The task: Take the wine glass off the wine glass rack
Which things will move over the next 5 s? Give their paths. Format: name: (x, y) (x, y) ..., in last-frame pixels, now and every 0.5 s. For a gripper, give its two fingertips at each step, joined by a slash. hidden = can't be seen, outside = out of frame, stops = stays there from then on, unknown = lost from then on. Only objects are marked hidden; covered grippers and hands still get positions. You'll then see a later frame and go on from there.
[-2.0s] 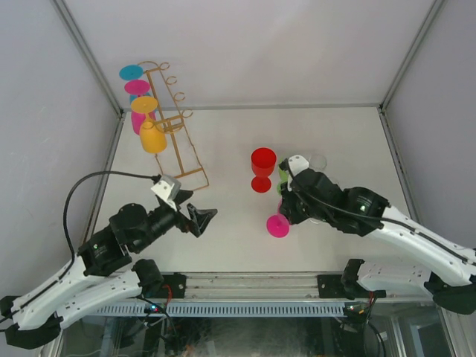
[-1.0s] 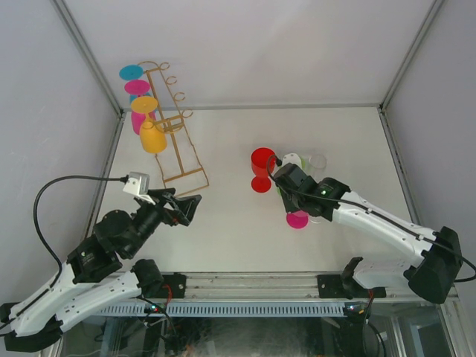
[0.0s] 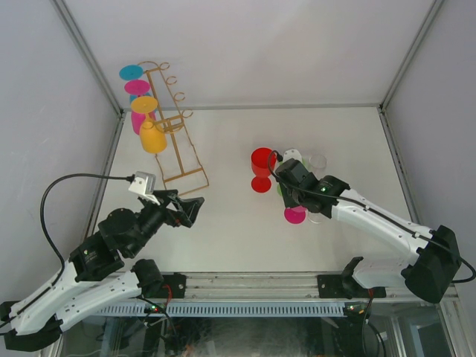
robot's left gripper: (179, 190)/(202, 197) (179, 190)/(202, 198) (181, 191)/(204, 199) (177, 184)/(201, 192) (153, 172)/(181, 178) (116, 165)/(147, 156) (112, 131)/(133, 115) (115, 121)/(130, 103) (126, 114)/(134, 98) (133, 112)/(138, 99) (135, 108)/(138, 100)
robot's right gripper: (288, 196)/(289, 196) (287, 196)/(289, 195) (288, 193)/(291, 192) (289, 191)/(294, 190) (288, 185)/(305, 180) (289, 185)/(307, 180) (289, 191)/(307, 184) (291, 194)/(306, 186) (291, 193)/(306, 185) (300, 190)/(318, 185) (298, 191)/(317, 188)

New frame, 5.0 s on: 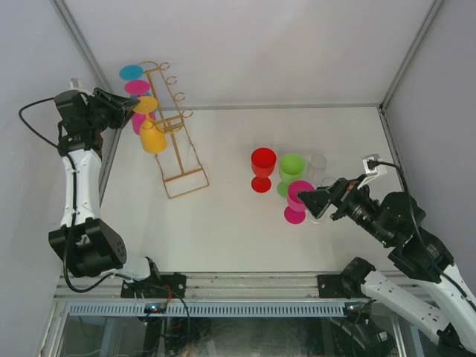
yellow wine glass: (150, 126) (150, 128) (147, 129) (148, 130) (147, 130) (140, 130) (135, 126) (136, 120) (135, 120) (135, 121) (133, 124)
robot's left gripper: (135, 108)/(138, 101) (136, 106)/(137, 103) (136, 105)/(136, 104) (135, 108)/(136, 105) (135, 107)/(135, 106) (132, 104)/(132, 104) (131, 102)/(131, 102) (129, 97)/(129, 97) (128, 98)/(128, 98) (129, 98)/(129, 98) (128, 102)/(128, 102)

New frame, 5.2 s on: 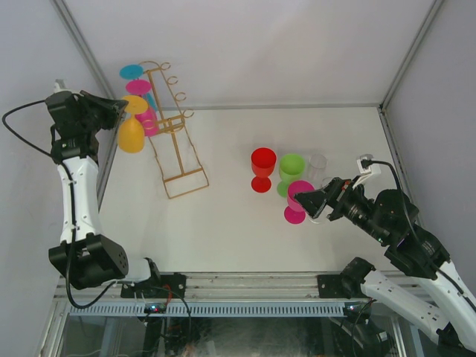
yellow wine glass: (132, 126) (126, 133) (139, 167) (152, 202) (180, 214) (220, 211) (240, 203) (242, 205) (244, 205) (249, 200) (251, 191)
robot's left gripper: (126, 102)/(126, 102) (115, 104)/(115, 104) (110, 137)/(110, 137) (147, 183)/(147, 183) (187, 203)/(187, 203) (226, 201)/(226, 201) (240, 198)/(240, 198) (243, 201)/(243, 201) (243, 201)/(243, 201) (239, 201)/(241, 204) (247, 208)/(248, 209)
robot's right gripper: (295, 193)/(314, 191) (295, 193)/(314, 191) (292, 194)/(311, 192) (285, 191)/(304, 190) (284, 190)/(300, 187) (282, 193)/(292, 189) (264, 203)/(270, 200) (254, 208)/(257, 206) (252, 204)/(252, 204) (257, 200)/(257, 200) (258, 195)/(258, 194)

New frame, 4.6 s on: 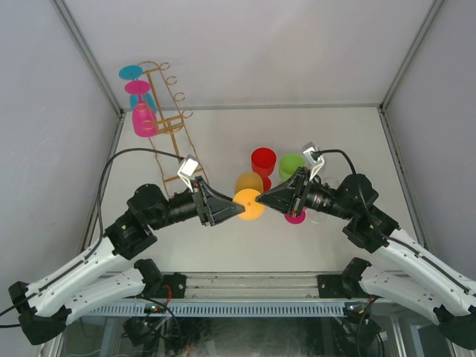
yellow wine glass: (249, 196) (251, 189) (244, 187) (250, 206) (256, 226) (257, 231) (257, 231) (256, 230) (255, 230) stops
robot's left gripper: (241, 204)/(244, 208) (247, 207)/(248, 207) (245, 209)/(245, 209) (242, 234)/(242, 234) (239, 265)/(239, 265) (237, 265)/(237, 265) (235, 263)/(235, 263) (231, 260)/(231, 260) (231, 258)/(231, 258) (227, 256)/(227, 256) (224, 251)/(224, 257)
robot's right gripper: (257, 198)/(257, 198) (258, 194)/(258, 194) (260, 196)/(263, 190) (287, 173)/(296, 172) (280, 185)/(287, 185) (266, 204)/(268, 204) (264, 211)/(265, 209) (263, 212)/(264, 212) (263, 212)/(263, 211) (261, 215)/(261, 214) (260, 217)/(260, 217)

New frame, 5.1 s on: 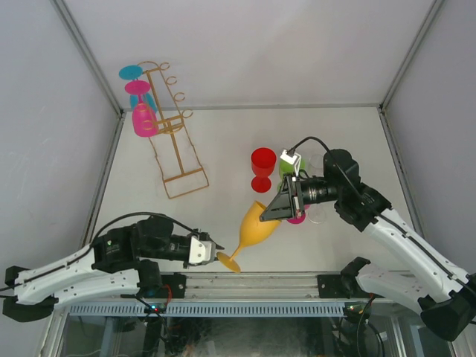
yellow wine glass: (252, 232) (255, 221) (264, 206) (268, 203) (270, 201) stops
robot's left gripper: (224, 250)/(224, 258) (220, 226)/(225, 254) (207, 209)/(224, 232) (175, 202)/(199, 206) (174, 196)/(197, 199) (169, 196)/(193, 198) (168, 196)/(191, 198) (164, 195)/(187, 196) (163, 195)/(187, 195) (159, 190)/(184, 192) (141, 161)/(170, 161)
robot's right gripper: (260, 218)/(260, 218) (261, 211)/(261, 211) (263, 203)/(263, 203) (261, 200)/(261, 200) (261, 200)/(261, 200) (259, 196)/(259, 196) (260, 196)/(261, 195) (263, 198)/(265, 197) (262, 197)/(265, 195) (260, 196)/(265, 193) (267, 185)/(283, 179)

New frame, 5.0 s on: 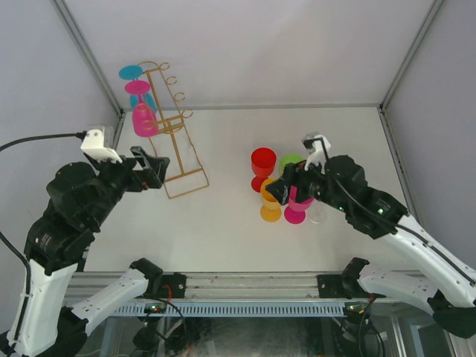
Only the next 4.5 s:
robot's left gripper: (138, 159)/(167, 158) (106, 133)/(129, 117) (111, 115)/(118, 94) (114, 109)/(119, 87) (120, 103)/(125, 84) (128, 103)/(132, 87) (128, 95)/(130, 87) (128, 89)/(128, 85) (127, 86)/(128, 84) (129, 85)/(129, 85)
robot's right gripper: (268, 186)/(285, 178) (276, 192)/(296, 185) (283, 195)/(302, 188) (283, 196)/(303, 189) (285, 196)/(304, 190) stops

